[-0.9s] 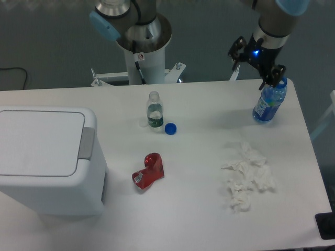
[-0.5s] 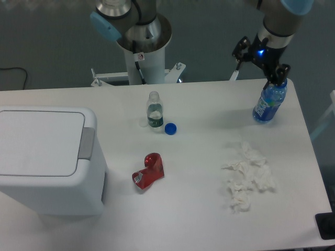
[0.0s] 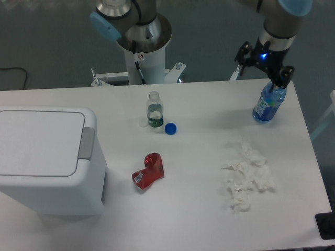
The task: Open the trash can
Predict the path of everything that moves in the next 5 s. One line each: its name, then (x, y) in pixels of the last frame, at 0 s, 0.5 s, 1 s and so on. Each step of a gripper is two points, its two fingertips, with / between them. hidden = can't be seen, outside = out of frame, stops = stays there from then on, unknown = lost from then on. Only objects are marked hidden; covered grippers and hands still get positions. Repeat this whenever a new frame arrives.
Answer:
gripper: (273, 88)/(246, 72) (257, 89)/(227, 78) (217, 103)/(185, 95) (158, 122)/(138, 117) (133, 128)/(128, 127) (118, 141)/(112, 140) (97, 144)/(91, 142) (89, 146)/(84, 144) stops

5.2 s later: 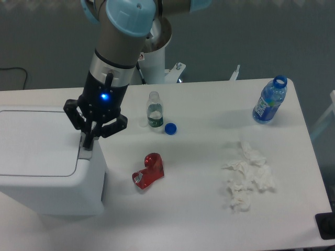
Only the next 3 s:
white trash can lid: (40, 143) (3, 119) (3, 124) (3, 130) stops
gripper: (90, 146)/(84, 144) (90, 146)/(84, 144) (104, 146)/(74, 137) (160, 148)/(120, 140) (221, 143)/(185, 134) (262, 136)/(232, 122) (277, 131)/(248, 117)

